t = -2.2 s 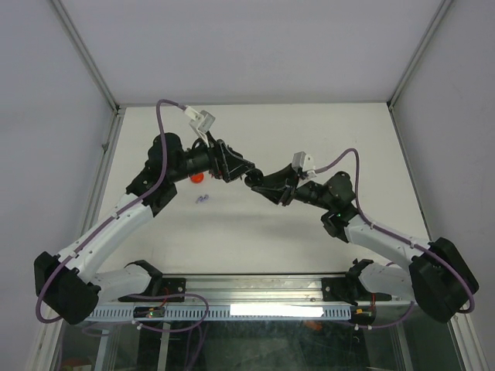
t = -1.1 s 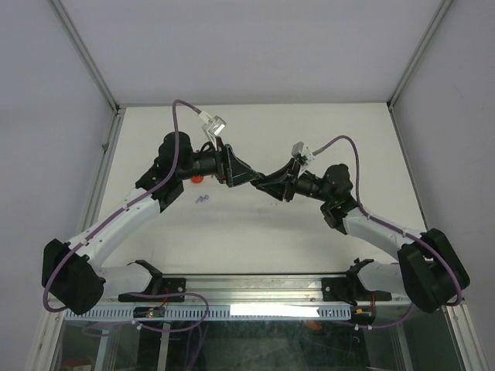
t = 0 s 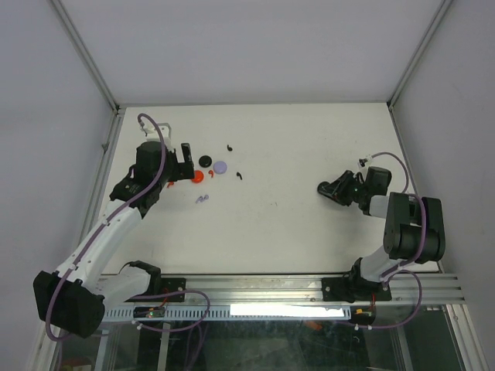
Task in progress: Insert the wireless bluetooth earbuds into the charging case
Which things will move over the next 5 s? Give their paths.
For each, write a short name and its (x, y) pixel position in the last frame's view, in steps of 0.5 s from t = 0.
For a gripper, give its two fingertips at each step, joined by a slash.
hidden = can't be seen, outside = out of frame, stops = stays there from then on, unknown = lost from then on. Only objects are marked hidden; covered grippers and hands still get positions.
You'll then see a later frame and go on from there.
robot's left gripper: (163, 165)/(192, 163) (169, 166)/(197, 164) (187, 162)/(213, 160) (209, 165)/(227, 164) (210, 166)/(227, 167) (213, 167)/(226, 167) (222, 165)/(235, 166) (233, 158)/(247, 159) (246, 158)/(260, 157) (256, 161)/(270, 161) (258, 160)/(272, 160)
robot's right gripper: (321, 190)/(324, 193) (328, 189)/(338, 195) (319, 184)/(331, 186) (308, 188)/(321, 186) (307, 188)/(320, 187) (306, 189)/(318, 186) (295, 184)/(305, 179) (275, 179)/(283, 172) (261, 178)/(269, 169) (260, 171)/(268, 163) (262, 167)/(265, 164)

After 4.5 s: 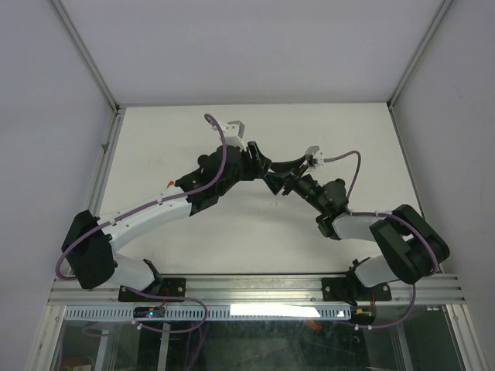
purple charging case: hidden hidden (264, 162) (261, 166) (261, 168) (259, 169) (257, 171) (258, 175) (259, 177) stops
robot's left gripper: (256, 162)/(270, 161) (258, 160)/(272, 160) (242, 156)/(261, 160) (248, 159)/(256, 169) (254, 160)/(257, 168) (255, 164)/(256, 167) (253, 166)/(255, 169) (254, 168)/(255, 172) (256, 171)/(257, 175) (255, 171)/(257, 175) (250, 165)/(256, 174)
robot's right gripper: (260, 171)/(268, 163) (262, 167)/(265, 164) (262, 168)/(265, 165) (261, 171)/(262, 167) (260, 173)/(260, 169) (259, 175)/(260, 171) (262, 180)/(262, 168) (260, 181)/(260, 167) (257, 184)/(257, 174) (257, 184)/(257, 179) (256, 185)/(256, 180)

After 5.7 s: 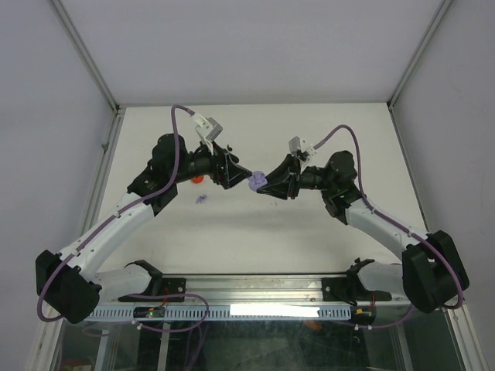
purple earbud: (203, 197) (203, 197) (203, 197) (203, 197) (203, 198) (204, 200) (204, 203) (203, 204) (204, 203) (210, 199) (215, 197)
purple earbud: (200, 199) (200, 199) (200, 199) (200, 199) (200, 200) (200, 204) (200, 206) (200, 208) (202, 207) (207, 202) (210, 203)
robot's left gripper: (238, 158)/(251, 171) (196, 176)/(221, 177) (189, 193)/(205, 193) (199, 190)/(209, 191) (202, 194)/(210, 195) (204, 198)/(210, 199) (202, 201)/(210, 203) (199, 204)/(207, 205) (202, 202)/(207, 203) (211, 196)/(214, 196) (211, 195)/(215, 195)
robot's right gripper: (257, 188)/(257, 183) (262, 194)/(263, 189) (264, 194)/(265, 189) (264, 195)/(265, 190) (264, 195)/(265, 190) stops

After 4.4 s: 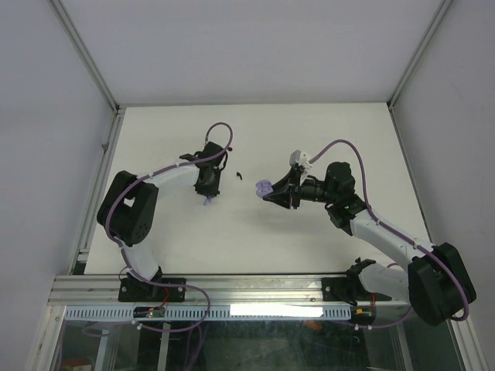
purple charging case: (264, 189) (263, 189) (260, 191) (258, 186) (260, 181) (262, 176) (264, 172) (264, 171) (265, 170) (267, 171) (269, 175)
purple earbud: (209, 199) (213, 200) (223, 184) (230, 170) (240, 170) (251, 171) (261, 172) hidden hidden hidden (268, 177)
robot's left gripper: (209, 196)/(213, 196) (210, 196)/(214, 196) (219, 182)/(222, 181) (225, 162)/(228, 162) (242, 164)/(245, 165) (252, 162)/(255, 163) (257, 164)/(260, 165) (259, 165)/(263, 166) (258, 165)/(265, 167) (245, 162)/(261, 165) (222, 176)/(239, 177)
robot's right gripper: (263, 197)/(264, 192) (262, 198)/(263, 193) (259, 201)/(260, 196) (257, 195)/(258, 190) (259, 181)/(261, 176) (261, 178)/(263, 173) (260, 178)/(263, 173) (261, 178)/(263, 173) (261, 177)/(264, 172) (263, 177)/(265, 172) (267, 184)/(270, 179)

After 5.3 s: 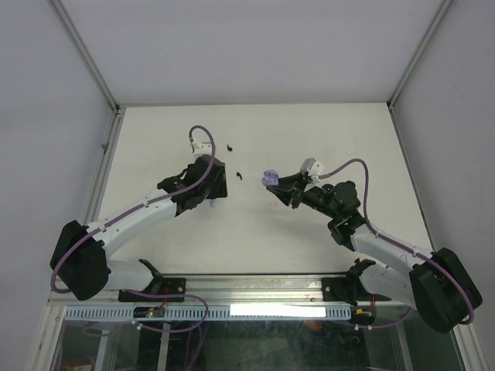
purple charging case: (270, 179) (271, 180) (271, 180) (271, 181) (270, 181) (269, 179) (268, 170) (265, 168) (265, 168) (265, 168) hidden
purple earbud: (268, 180) (269, 182) (269, 182) (269, 182) (268, 182) (267, 180) (266, 172) (264, 169) hidden hidden hidden
robot's left gripper: (208, 188)/(224, 187) (206, 197)/(218, 198) (209, 199)/(218, 200) (211, 200)/(217, 201) (211, 197)/(214, 197) (220, 171)/(224, 172) (238, 160)/(242, 161) (253, 157)/(257, 158) (262, 160)/(266, 162) (264, 163)/(268, 165) (263, 165)/(267, 167)
robot's right gripper: (267, 185)/(270, 181) (268, 187)/(271, 182) (268, 187)/(271, 183) (268, 188)/(271, 184) (268, 188)/(271, 184) (266, 185)/(268, 181) (264, 177)/(268, 173) (262, 174)/(265, 170) stops

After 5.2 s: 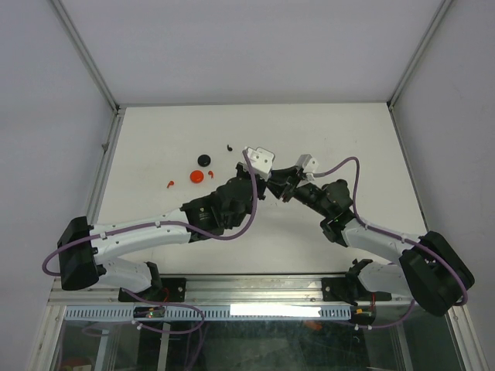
purple charging case: hidden hidden hidden (266, 166) (262, 169) (257, 172) (257, 173) (255, 177) (262, 185) (294, 183) (313, 192)
robot's left gripper: (263, 166)/(267, 168) (264, 170)/(268, 172) (260, 169)/(273, 174) (256, 167)/(276, 174) (250, 162)/(269, 167) (235, 155)/(254, 160) (253, 170)/(262, 175) (254, 171)/(261, 178) (235, 160)/(251, 168) (188, 162)/(217, 161) (174, 167)/(203, 163)
robot's right gripper: (260, 176)/(263, 171) (261, 176)/(264, 171) (261, 176)/(264, 171) (262, 172)/(265, 168) (261, 173)/(265, 169) (253, 179)/(255, 174) (253, 180)/(254, 175) (251, 185)/(252, 180) (256, 186)/(258, 183) (297, 188)/(300, 188) (310, 196)/(314, 198)

